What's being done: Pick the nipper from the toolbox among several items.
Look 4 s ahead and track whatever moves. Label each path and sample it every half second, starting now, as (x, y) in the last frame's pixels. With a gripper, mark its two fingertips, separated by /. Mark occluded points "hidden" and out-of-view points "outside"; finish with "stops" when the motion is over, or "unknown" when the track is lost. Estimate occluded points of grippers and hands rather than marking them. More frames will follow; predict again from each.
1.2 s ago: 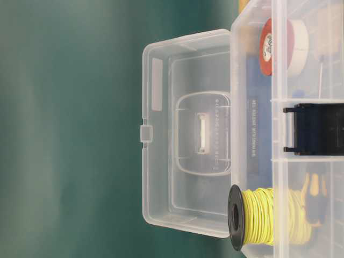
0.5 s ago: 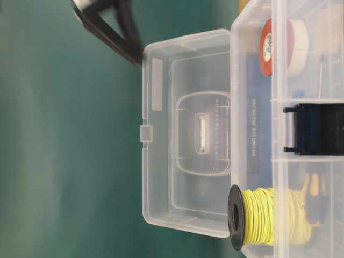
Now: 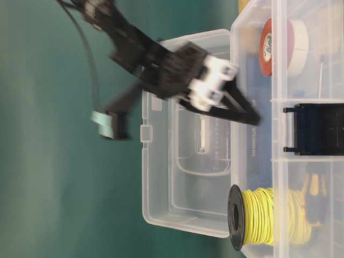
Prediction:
blue-handled nipper pliers: (301, 129) (301, 129) (271, 124) (193, 112) (254, 111) hidden hidden hidden hidden
black robot gripper: (256, 125)/(261, 120) (281, 131)/(289, 124) (266, 126)/(275, 119) (186, 105)/(195, 98) (235, 101)/(247, 92) (309, 105)/(314, 96) (304, 102)/(313, 88) (234, 94)/(258, 71) outside

